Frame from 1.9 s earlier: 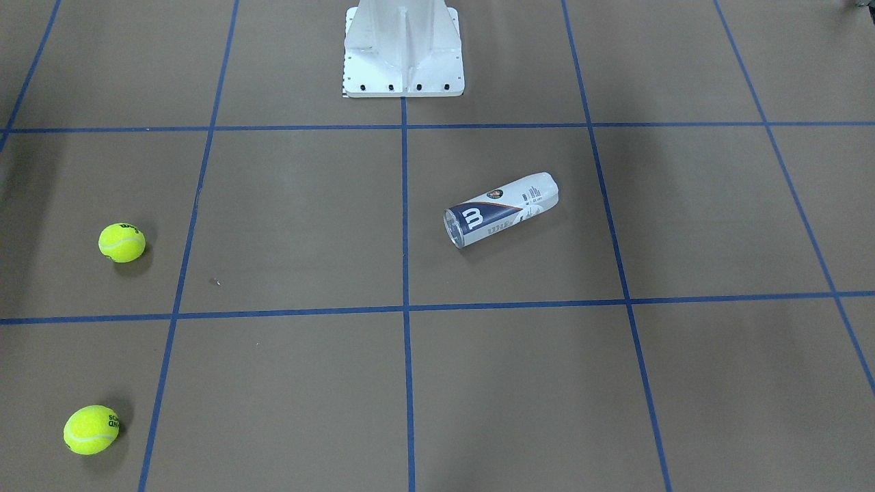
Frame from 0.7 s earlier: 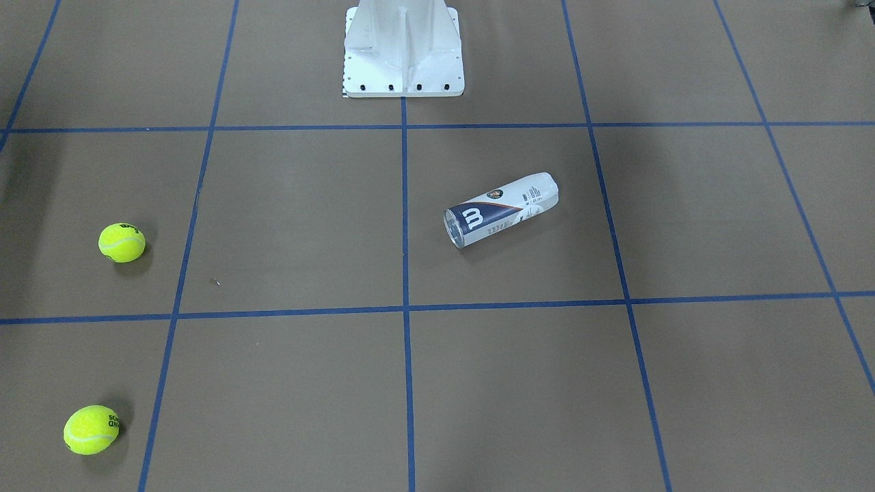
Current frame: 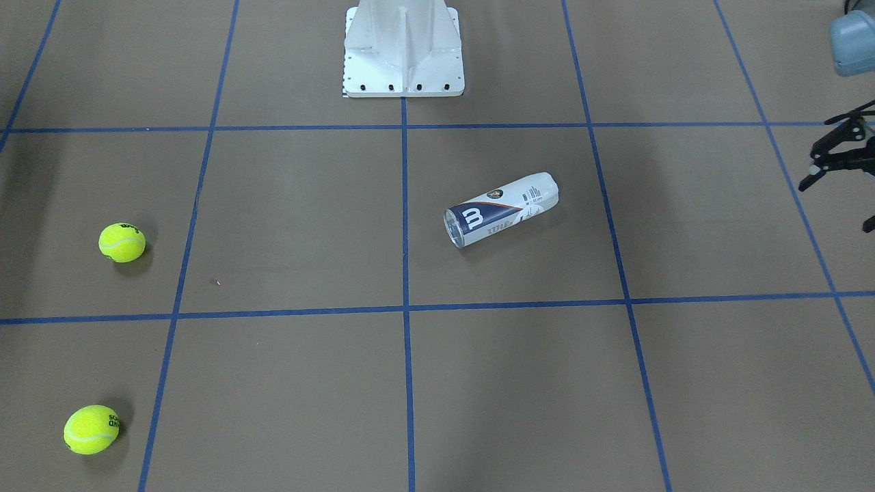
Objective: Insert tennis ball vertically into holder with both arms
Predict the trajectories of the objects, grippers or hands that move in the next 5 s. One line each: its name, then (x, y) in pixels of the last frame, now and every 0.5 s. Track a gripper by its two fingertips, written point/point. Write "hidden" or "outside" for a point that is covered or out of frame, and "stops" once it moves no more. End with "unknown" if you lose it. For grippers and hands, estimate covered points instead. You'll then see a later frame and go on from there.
robot's left gripper: (865, 226)/(806, 189) (714, 225)/(675, 176) (587, 220)/(555, 171) (506, 214)/(478, 170) (467, 224)/(442, 183) (466, 240)/(441, 199) (469, 243)/(445, 204) stops

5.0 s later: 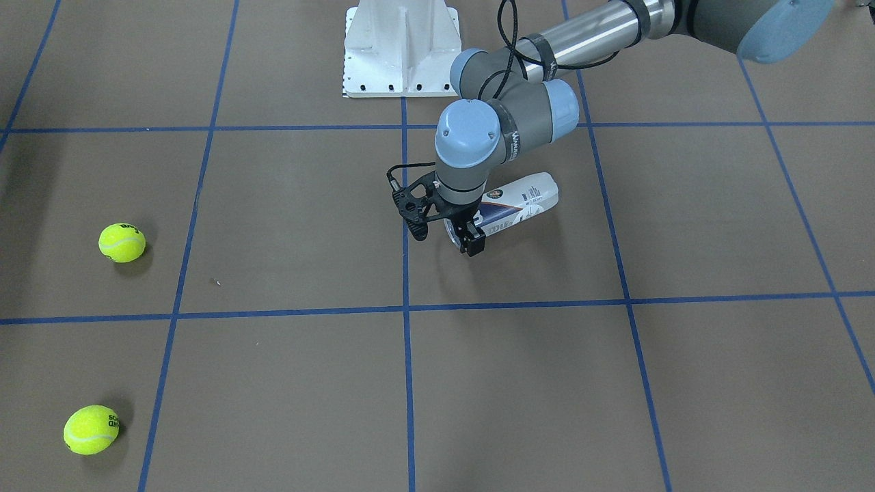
white and blue tennis ball can: (502, 209) (500, 210) (499, 210) (494, 208) (489, 205) (468, 206) (451, 210) (450, 216) (449, 221) (446, 222) (440, 217)
robot's left gripper: (465, 248)/(443, 210) (465, 248)/(444, 211) (461, 245)/(443, 214) (462, 247)/(442, 214) (461, 237)/(437, 199) (438, 224)/(409, 183) (435, 210)/(405, 164) (451, 217)/(422, 172) (455, 216)/(428, 173) (463, 223)/(436, 181) (452, 217)/(427, 176)

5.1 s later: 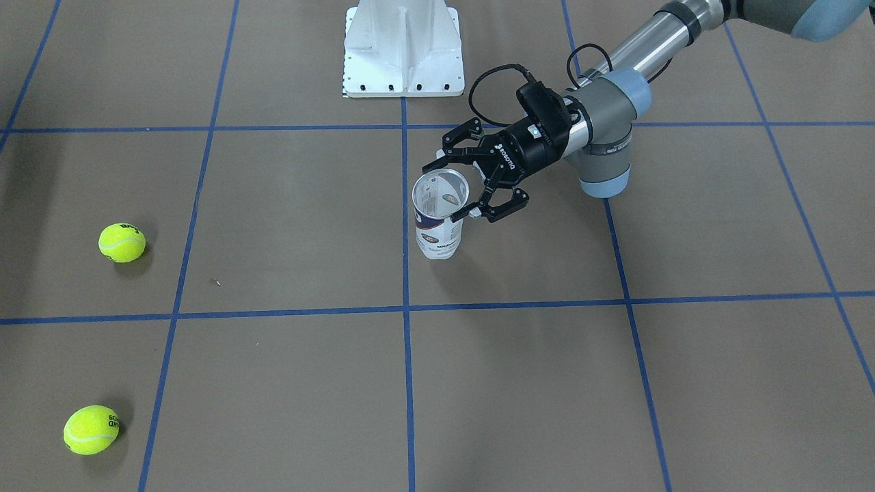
robot's left gripper: (451, 215)/(425, 174) (448, 213)/(424, 173) (449, 214)/(424, 174) (449, 214)/(424, 175) (447, 213)/(422, 173) (444, 211)/(420, 172) (444, 211)/(420, 172) (450, 213)/(421, 166) (448, 211)/(419, 164) (450, 193)/(420, 143) (510, 187)/(477, 139)

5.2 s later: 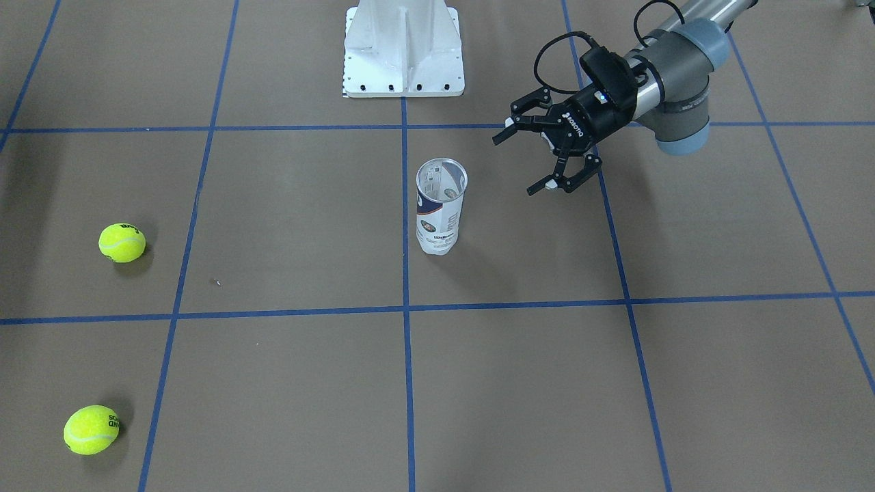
yellow tennis ball: (122, 242) (122, 242) (122, 242) (122, 242) (122, 242) (122, 242) (122, 242) (123, 243) (124, 246) (121, 254) (122, 261)
robot's left gripper: (526, 190)/(495, 144) (529, 208)/(499, 164) (524, 214)/(496, 171) (524, 216)/(496, 175) (524, 217)/(496, 175) (525, 217)/(497, 175) (526, 217)/(498, 175) (527, 217)/(499, 175) (528, 217)/(500, 176) (527, 221)/(499, 180) (507, 225)/(481, 185)
robot's right gripper: outside outside outside (19, 231)/outside (105, 238)/(53, 247) (136, 236)/(86, 246) (142, 237)/(92, 247) (151, 237)/(102, 247) (154, 244)/(117, 253) (149, 254)/(112, 263) (150, 257)/(112, 269)

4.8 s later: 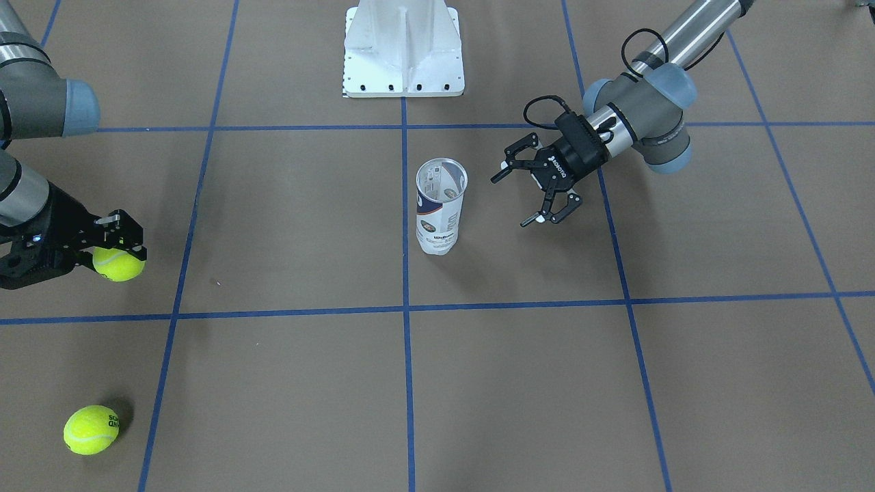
yellow tennis ball: (119, 260) (128, 262) (136, 263) (141, 262) (142, 261) (144, 260) (148, 255) (154, 244) (180, 226) (220, 202) (240, 192)
robot's left gripper: (519, 224)/(492, 184) (489, 225)/(465, 184) (478, 226)/(455, 185) (469, 224)/(446, 183) (465, 227)/(443, 187) (457, 229)/(435, 189) (452, 234)/(430, 194) (450, 239)/(428, 199) stops
robot's right gripper: (148, 256)/(110, 267) (156, 258)/(118, 271) (166, 258)/(128, 273) (171, 257)/(132, 272) (173, 257)/(134, 273) (173, 256)/(135, 272) (176, 251)/(138, 268) (182, 240)/(144, 257) (200, 222)/(163, 241) (249, 196)/(213, 215) (280, 180)/(245, 201)

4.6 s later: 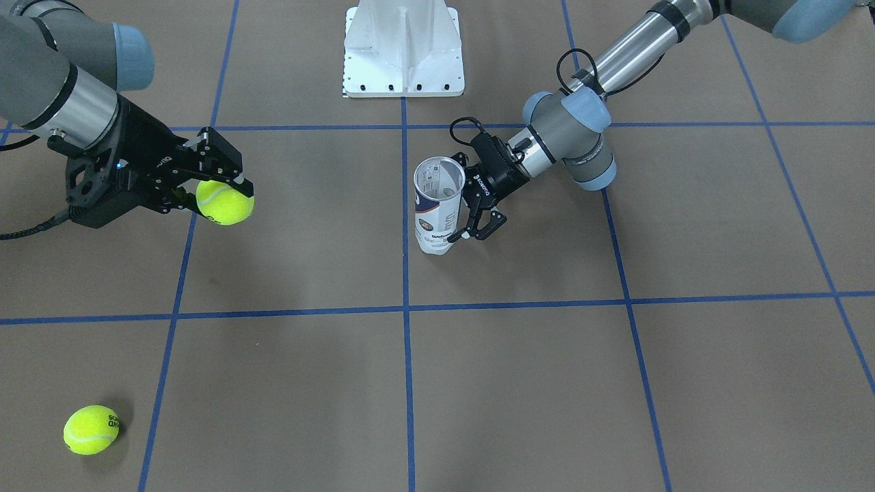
yellow tennis ball: (224, 200) (242, 191) (261, 183) (288, 174) (324, 165) (365, 160) (400, 165) (431, 169) (430, 166) (425, 166) (422, 167)
robot's right gripper: (254, 194)/(218, 213) (283, 179)/(247, 200) (292, 175)/(257, 196) (305, 169)/(269, 190) (340, 161)/(304, 183) (401, 155)/(364, 176) (446, 165)/(407, 186) (456, 166)/(418, 186) (457, 160)/(419, 181) (448, 162)/(410, 182) (448, 162)/(410, 182)

